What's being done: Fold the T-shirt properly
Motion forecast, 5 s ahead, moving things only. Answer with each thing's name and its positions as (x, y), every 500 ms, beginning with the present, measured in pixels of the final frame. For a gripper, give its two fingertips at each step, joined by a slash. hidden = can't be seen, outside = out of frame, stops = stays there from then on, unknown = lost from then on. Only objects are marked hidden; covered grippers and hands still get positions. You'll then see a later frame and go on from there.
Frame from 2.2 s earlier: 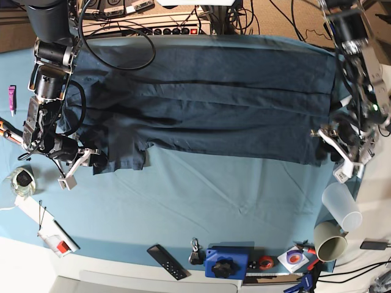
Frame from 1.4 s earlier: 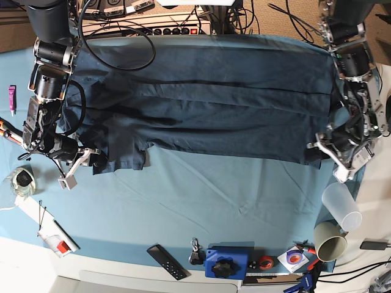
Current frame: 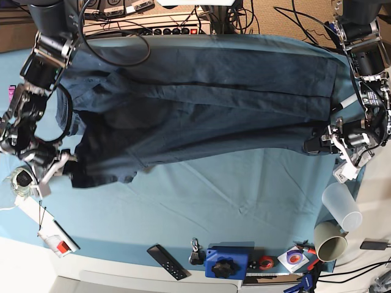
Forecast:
dark blue T-shirt: (189, 105) (193, 98) (192, 91) (190, 85) (190, 84) stops
robot's left gripper: (307, 153)/(307, 153) (308, 155)/(308, 155) (310, 141)/(309, 141) (306, 119)/(305, 118) (305, 104)/(304, 104) (305, 105)/(304, 105) (305, 105)/(304, 105) (305, 105)/(304, 105) (308, 106)/(301, 104) (353, 125)/(343, 122) (336, 93)/(325, 90)
robot's right gripper: (85, 171)/(84, 171) (83, 139)/(83, 139) (75, 117)/(74, 117) (78, 91)/(78, 91) (78, 86)/(78, 86) (93, 78)/(93, 78) (71, 86)/(71, 86) (71, 70)/(70, 70) (74, 70)/(67, 71) stops

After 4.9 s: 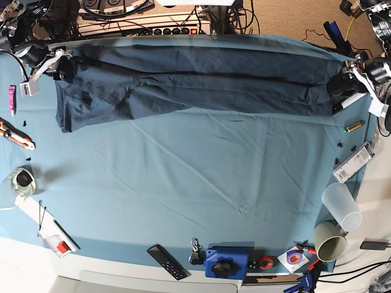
dark blue T-shirt: (192, 82) (192, 82) (192, 82) (192, 82) (193, 82) (198, 83) (212, 85) (202, 84) (186, 83) (180, 84) (176, 84)
robot's left gripper: (340, 96)/(329, 93) (331, 88)/(320, 86) (335, 93)/(323, 92) (330, 98)/(320, 99) (311, 99)/(304, 100) (328, 105)/(327, 105) (334, 124)/(332, 124) (313, 108)/(311, 106) (262, 89)/(261, 87) (223, 108)/(221, 106) (224, 110)/(221, 109)

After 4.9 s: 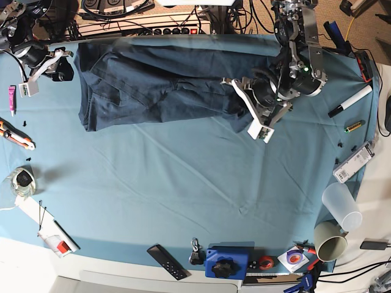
dark blue T-shirt: (177, 84) (169, 84) (167, 84) (167, 83) (167, 83) (167, 83) (168, 83) (169, 83) (169, 83) (169, 83) (164, 85)
robot's left gripper: (231, 114)/(229, 113) (198, 105)/(196, 103) (190, 101)/(174, 90) (198, 105)/(181, 93) (180, 79)/(177, 77) (169, 98)/(168, 97) (169, 108)/(168, 108) (194, 114)/(193, 113) (228, 109)/(227, 109) (228, 101)/(227, 101) (228, 101)/(227, 101)
robot's right gripper: (74, 72)/(67, 73) (74, 74)/(66, 75) (73, 75)/(66, 76) (73, 76)/(66, 77) (73, 76)/(66, 77) (73, 77)/(66, 77) (73, 77)/(66, 78) (73, 85)/(66, 86) (73, 81)/(60, 83) (78, 89)/(67, 88) (105, 91)/(98, 91)

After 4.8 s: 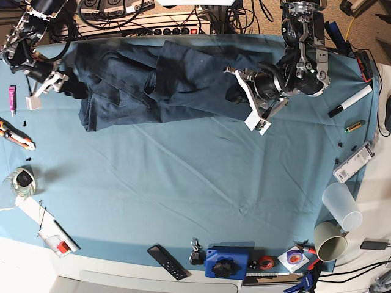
dark blue T-shirt: (169, 83) (156, 88) (142, 92) (131, 95) (142, 93) (162, 92) (169, 92) (172, 93) (170, 92) stops
robot's left gripper: (228, 101)/(227, 101) (227, 102)/(227, 102) (229, 103)/(228, 102) (233, 95)/(233, 95) (270, 94)/(269, 94) (294, 92)/(293, 91) stops
robot's right gripper: (91, 90)/(83, 89) (116, 89)/(109, 89) (105, 95)/(104, 95) (76, 109)/(74, 109) (98, 107)/(96, 108) (145, 100)/(143, 101) (174, 110)/(172, 112) (186, 94)/(181, 99) (188, 108)/(183, 114) (145, 93)/(143, 94) (149, 82)/(147, 83)

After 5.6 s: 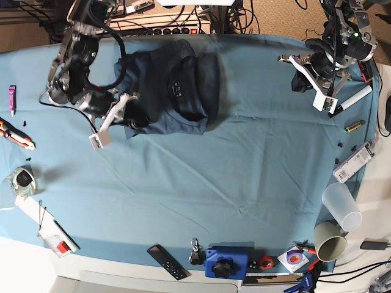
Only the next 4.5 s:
robot's left gripper: (294, 92)/(294, 92) (295, 92)/(294, 92) (294, 85)/(293, 85) (327, 60)/(326, 60) (322, 17)/(322, 16) outside outside (288, 14)/(287, 14) (281, 21)/(280, 21) (274, 26)/(274, 26)
robot's right gripper: (148, 118)/(146, 119) (149, 122)/(147, 123) (112, 122)/(110, 122) (85, 77)/(85, 78) (86, 30)/(86, 30) (88, 5)/(88, 5) outside (136, 6)/(136, 6) (145, 19)/(145, 19) (143, 20)/(143, 20)

